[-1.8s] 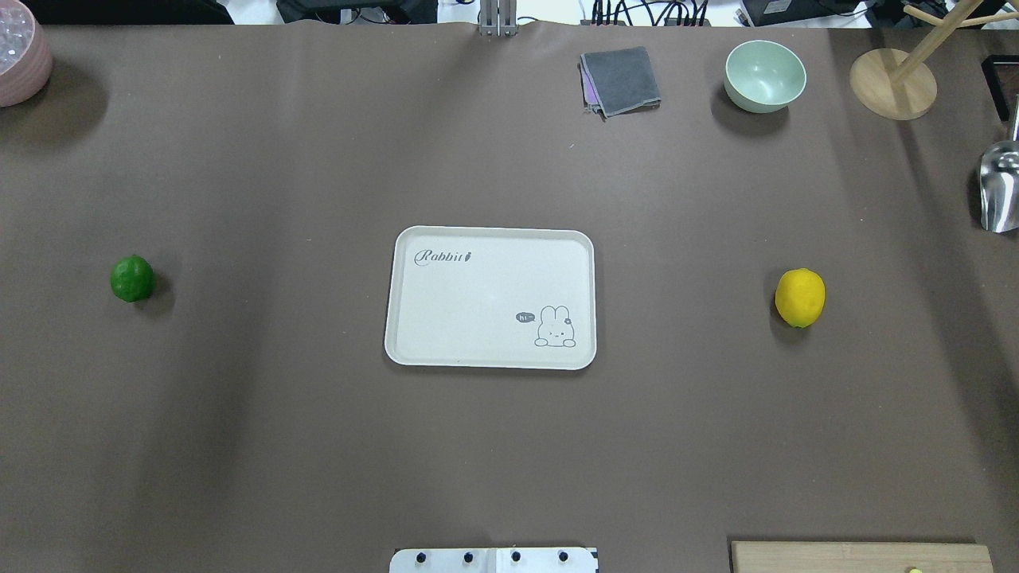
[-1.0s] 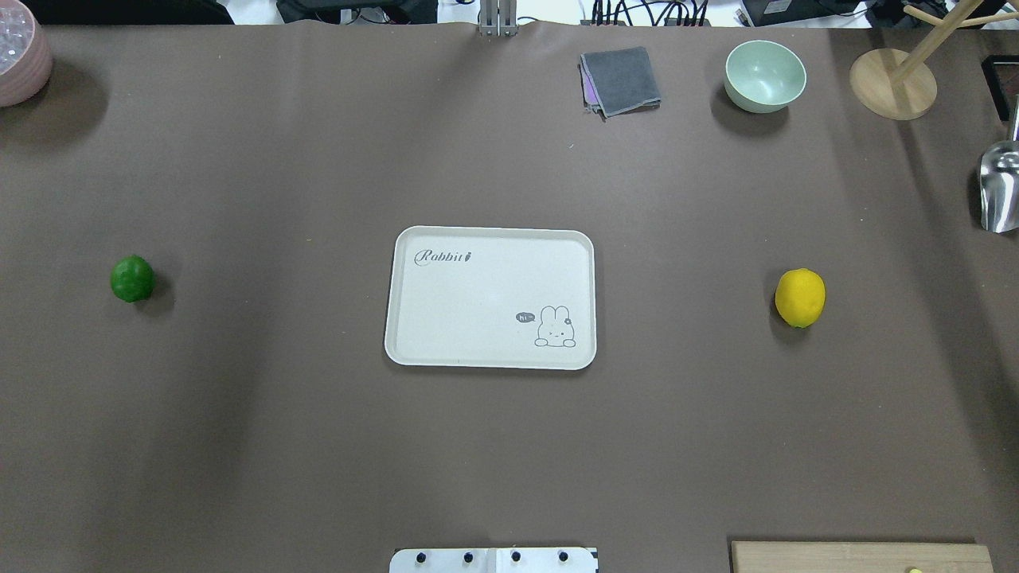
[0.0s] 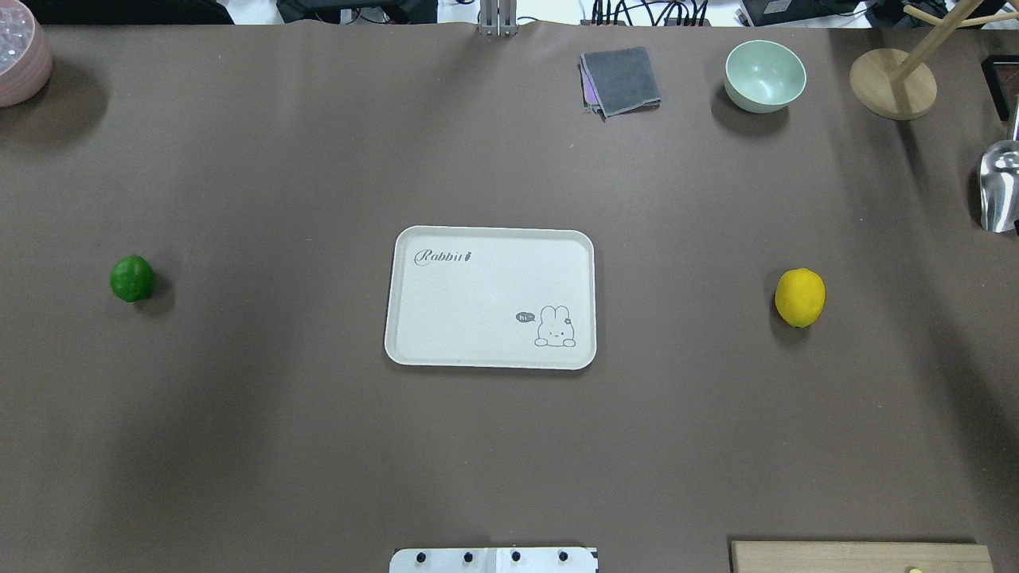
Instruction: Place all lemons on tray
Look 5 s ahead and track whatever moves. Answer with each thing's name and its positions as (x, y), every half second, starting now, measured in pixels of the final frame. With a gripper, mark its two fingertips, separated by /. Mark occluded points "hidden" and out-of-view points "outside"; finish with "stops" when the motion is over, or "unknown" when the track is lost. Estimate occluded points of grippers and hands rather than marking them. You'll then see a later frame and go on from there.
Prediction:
green lemon: (132, 279) (132, 279) (132, 279) (132, 279) (132, 279) (132, 279) (131, 278) (131, 276) (105, 245) (82, 211) (126, 188)
yellow lemon: (799, 298) (799, 298) (799, 298) (799, 298) (799, 298) (799, 298) (799, 298) (799, 298) (797, 295) (793, 290) (751, 279)
robot's left gripper: outside outside outside/(50, 269) (25, 276)/(89, 267) (65, 285)/(126, 276) (87, 282)/(143, 275) (103, 282)/(139, 277) (114, 277)/(144, 272) (90, 259)/(121, 252) (59, 206)/(95, 200) (98, 166)/(136, 160)
robot's right gripper: (1016, 231)/outside (951, 235)/(1014, 240) (875, 238)/(937, 245) (820, 263)/(880, 268) (795, 273)/(852, 276) (786, 284)/(842, 286) (775, 287)/(830, 288) (773, 293)/(827, 293) (770, 295)/(811, 295) (770, 284)/(808, 285) (700, 264)/(739, 260)

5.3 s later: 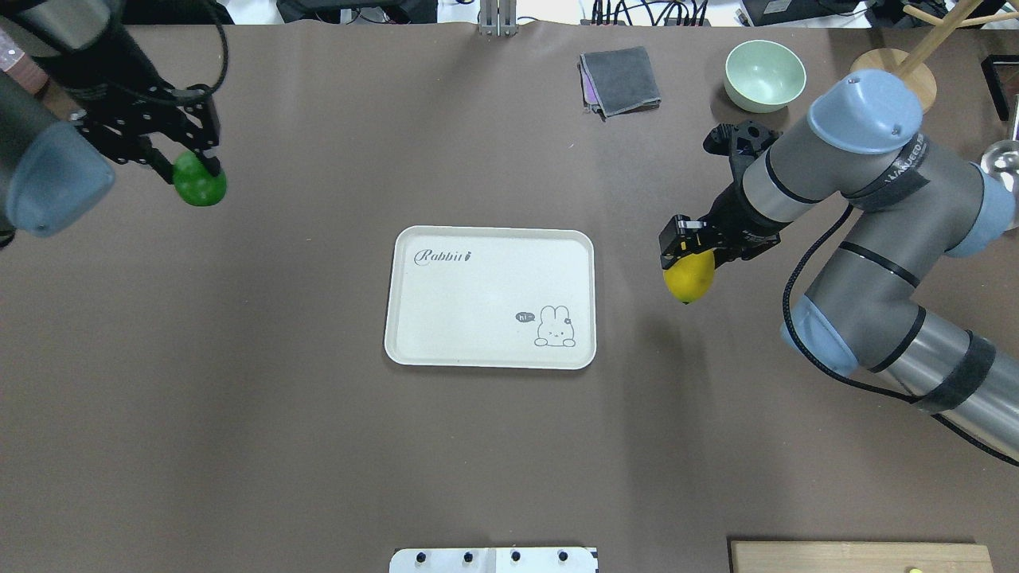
green lemon: (199, 178) (313, 203) (350, 224) (385, 240) (412, 260) (423, 275) (427, 278) stops
yellow lemon: (689, 272) (610, 291) (574, 307) (567, 320) (565, 316) (562, 310) stops
robot's left gripper: (196, 183)/(234, 175) (296, 206)/(333, 198) (336, 225)/(372, 216) (370, 243)/(404, 235) (402, 262)/(433, 255) (411, 278)/(441, 271) (413, 282)/(449, 273) (359, 254)/(422, 242) (182, 214)/(249, 214) outside/(24, 202) outside
robot's right gripper: (660, 265)/(700, 268) (586, 279)/(628, 289) (549, 299)/(590, 306) (545, 310)/(585, 309) (544, 310)/(585, 308) (546, 290)/(601, 291) (599, 268)/(653, 276) (673, 267)/(728, 282) (760, 295)/(817, 312) (846, 322)/(900, 326) (916, 320)/(968, 306)

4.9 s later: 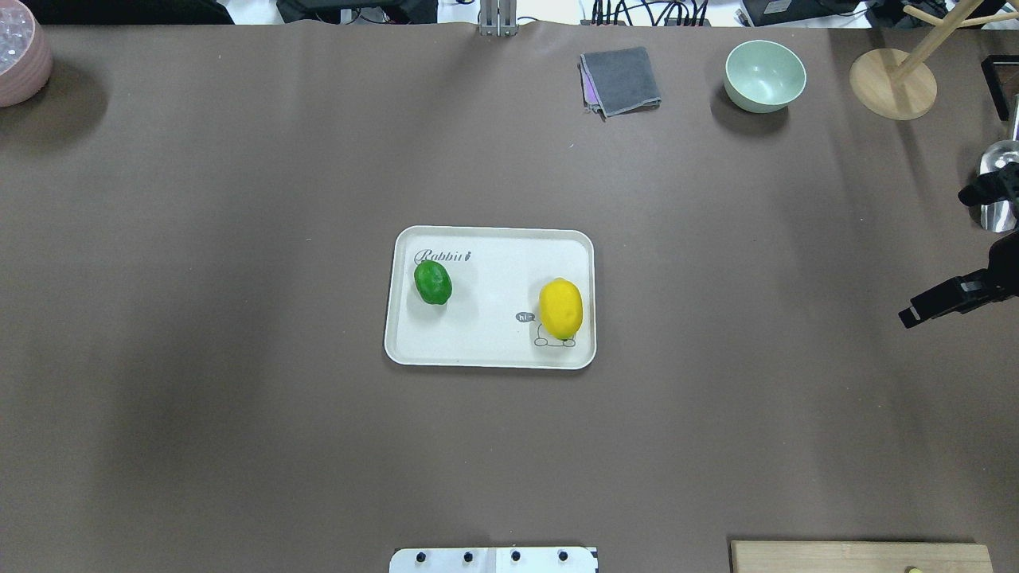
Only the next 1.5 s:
robot's right gripper: (905, 321)/(957, 308) (981, 294)/outside outside outside

